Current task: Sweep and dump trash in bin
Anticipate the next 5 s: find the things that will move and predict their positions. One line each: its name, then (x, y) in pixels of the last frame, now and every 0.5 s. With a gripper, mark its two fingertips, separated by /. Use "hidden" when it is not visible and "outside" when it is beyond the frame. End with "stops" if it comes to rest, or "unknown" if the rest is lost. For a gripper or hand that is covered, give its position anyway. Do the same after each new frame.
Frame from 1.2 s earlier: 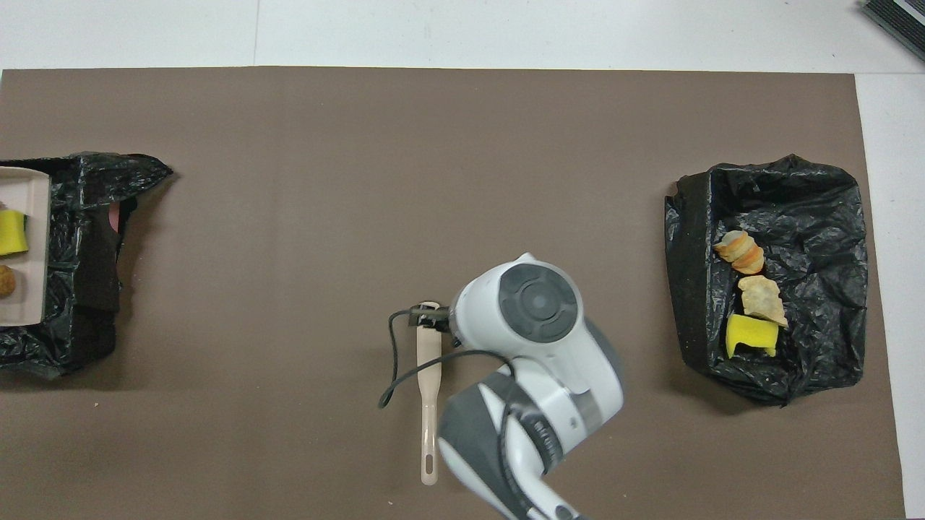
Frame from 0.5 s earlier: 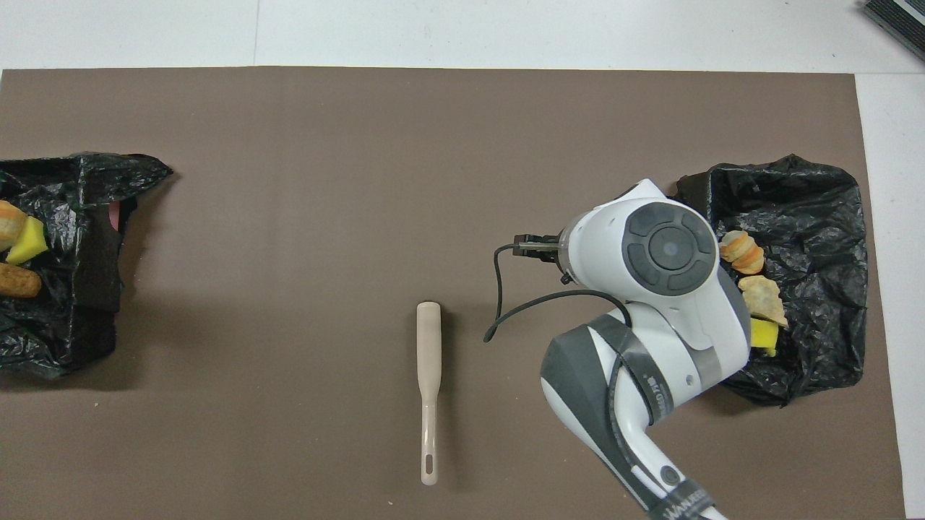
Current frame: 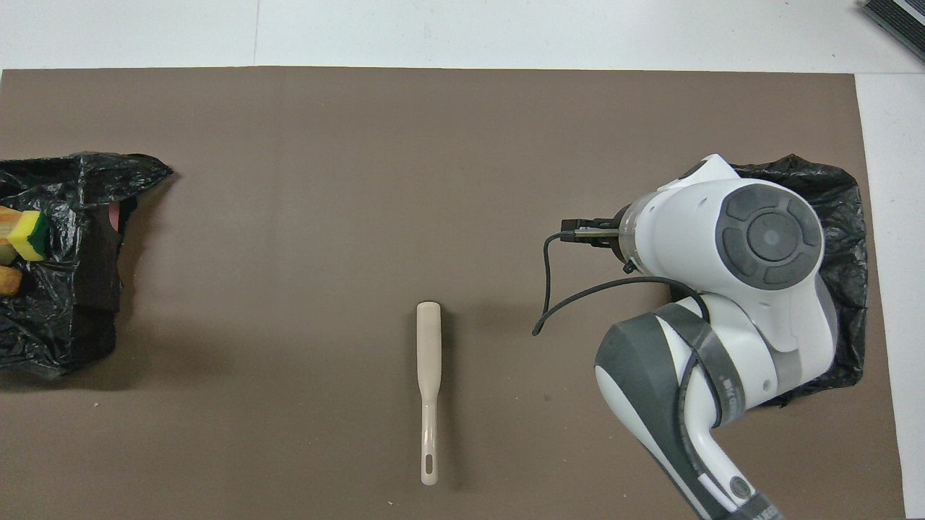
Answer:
beige dustpan: hidden (14, 225) (124, 197) (257, 190) (375, 195) (428, 197) (435, 192) stops
robot's left gripper: outside outside (44, 258)/(24, 244) (222, 259)/(200, 252) (359, 258)/(339, 254) (434, 252)/(416, 250) (433, 219)/(384, 220) (355, 193)/(296, 195) (228, 186)/(165, 183) (130, 200)/(64, 192) (82, 233)/(3, 224)
robot's right gripper: (640, 235)/(577, 231) (696, 221)/(629, 217) (805, 254)/(727, 241) (891, 260)/(816, 255) (856, 243)/(781, 240) (872, 250)/(797, 244) (872, 246)/(797, 243) (893, 258)/(814, 257) stops

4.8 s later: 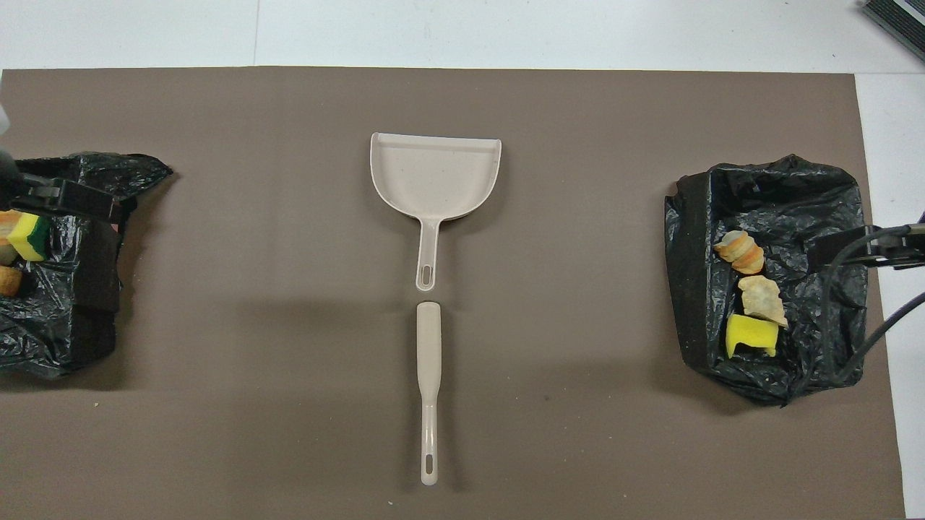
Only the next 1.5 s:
robot's left gripper: (111, 214)/(41, 207) (79, 256)/outside (82, 264)/(2, 253) (71, 258)/outside

